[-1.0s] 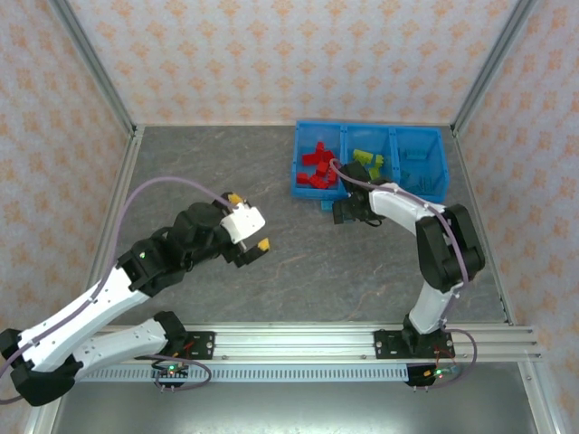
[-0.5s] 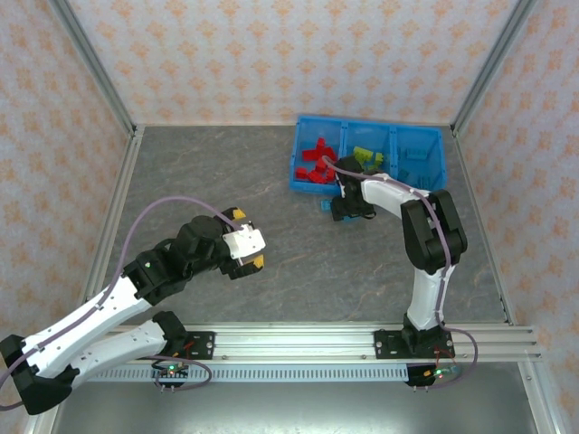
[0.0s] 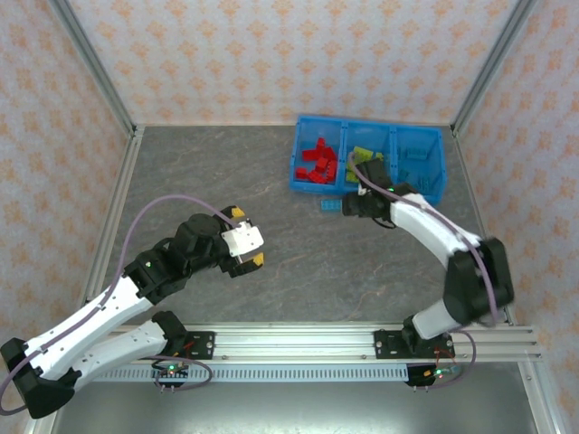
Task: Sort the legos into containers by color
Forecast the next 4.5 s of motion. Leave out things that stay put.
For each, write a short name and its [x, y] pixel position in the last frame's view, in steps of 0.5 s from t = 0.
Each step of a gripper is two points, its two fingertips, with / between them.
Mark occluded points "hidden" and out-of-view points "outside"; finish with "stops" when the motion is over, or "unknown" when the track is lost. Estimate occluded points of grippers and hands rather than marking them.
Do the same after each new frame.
blue lego brick: [332, 205] [332, 205] [332, 205] [332, 205] [332, 205] hidden hidden hidden [410, 182] [410, 182]
robot's left gripper: [244, 216]/[260, 252] [244, 216]/[261, 251] [245, 216]/[262, 251] [249, 219]/[264, 254] [249, 219]/[264, 254] [249, 219]/[264, 254] [248, 215]/[266, 250] [253, 219]/[269, 255] [254, 214]/[272, 248] [194, 210]/[228, 220]
robot's right gripper: [350, 206]/[368, 205] [419, 151]/[433, 162] [410, 146]/[433, 167] [336, 194]/[367, 197] [323, 208]/[351, 208] [324, 207]/[341, 208] [361, 187]/[378, 193] [416, 147]/[430, 163] [412, 167]/[436, 186] [406, 207]/[435, 220]

